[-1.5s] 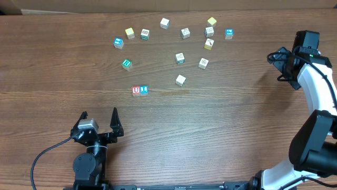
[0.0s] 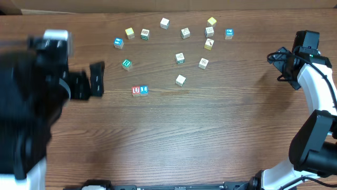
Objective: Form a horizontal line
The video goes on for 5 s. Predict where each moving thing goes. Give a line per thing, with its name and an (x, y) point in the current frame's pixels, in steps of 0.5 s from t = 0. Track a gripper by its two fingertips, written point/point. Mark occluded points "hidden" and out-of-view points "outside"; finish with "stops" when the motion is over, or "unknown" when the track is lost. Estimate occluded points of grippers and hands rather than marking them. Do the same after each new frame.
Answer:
green R letter block: (127, 65) (127, 65) (127, 65) (127, 65) (127, 65) (127, 65) (127, 65) (127, 65) (128, 65) (126, 69) (120, 76)
robot's left gripper: (63, 58)/(103, 61) (103, 45)/(113, 45) (116, 63)/(127, 63) (118, 59)/(134, 63) (121, 61)/(136, 64) (122, 62)/(135, 66) (124, 63)/(133, 66) (124, 62)/(133, 65) (125, 63)/(131, 64) (123, 63)/(129, 64) (105, 57)/(113, 57)

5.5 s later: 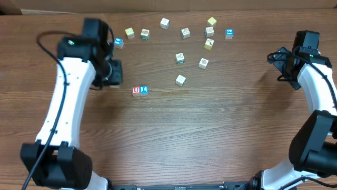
green R letter block: (115, 83) hidden hidden hidden hidden hidden hidden hidden (125, 95) (126, 95) (128, 94)
robot's left gripper: (112, 83)/(119, 82) (116, 91)/(123, 90) (117, 100)/(125, 98) (118, 100)/(124, 98) (119, 93)/(124, 92) (117, 92)/(127, 90) (117, 77)/(117, 77) (115, 91)/(115, 91) (117, 99)/(117, 99) (122, 97)/(122, 97) (123, 103)/(123, 103)

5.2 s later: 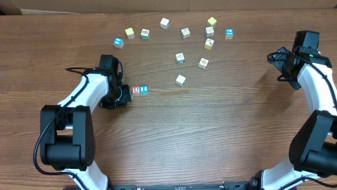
robot's left gripper: (125, 103)/(125, 103) (127, 104)/(127, 104) (130, 102)/(130, 101) (129, 100)/(129, 100) (121, 97)/(122, 97) (121, 91)/(121, 91) (121, 88)/(122, 88) (121, 91)/(121, 91) (123, 88)/(123, 88) (124, 86)/(124, 86) (122, 92)/(123, 92)

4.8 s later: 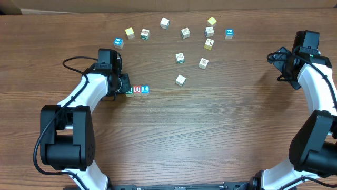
robot's left gripper: (123, 88)/(124, 88) (117, 96)/(118, 96) (86, 30)/(92, 29) outside (167, 40)/(187, 42) (174, 56)/(187, 55) (176, 57)/(184, 57) (176, 57)/(182, 57) (170, 48)/(177, 49) (159, 34)/(173, 36) (173, 55)/(184, 59)

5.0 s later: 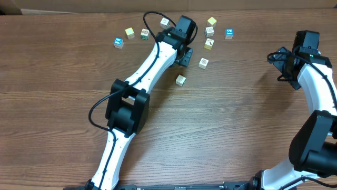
white block with green side: hidden hidden hidden hidden hidden hidden hidden (105, 71) (104, 81) (104, 92) (109, 92)
robot's left gripper: (173, 55)/(184, 59) (173, 56)/(183, 59) (174, 58)/(182, 60) (174, 56)/(182, 58) (176, 55)/(181, 57) (170, 56)/(174, 57) (130, 48)/(136, 49) (91, 68)/(97, 67) (101, 85)/(106, 84) (101, 90)/(106, 88) (109, 89)/(113, 88)

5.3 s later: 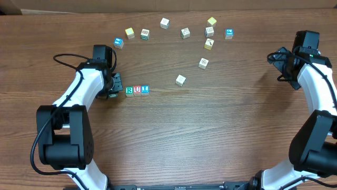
white block with green side: (113, 92) (114, 92) (116, 92) (117, 92) (117, 92) (117, 92) (117, 92) (118, 92) (120, 92) stops
robot's left gripper: (110, 89)/(114, 89) (111, 89)/(116, 88) (113, 89)/(117, 88) (112, 89)/(119, 88) (111, 88)/(121, 86) (108, 83)/(115, 81) (107, 84)/(107, 84) (111, 87)/(111, 87) (113, 90)/(113, 90) stops

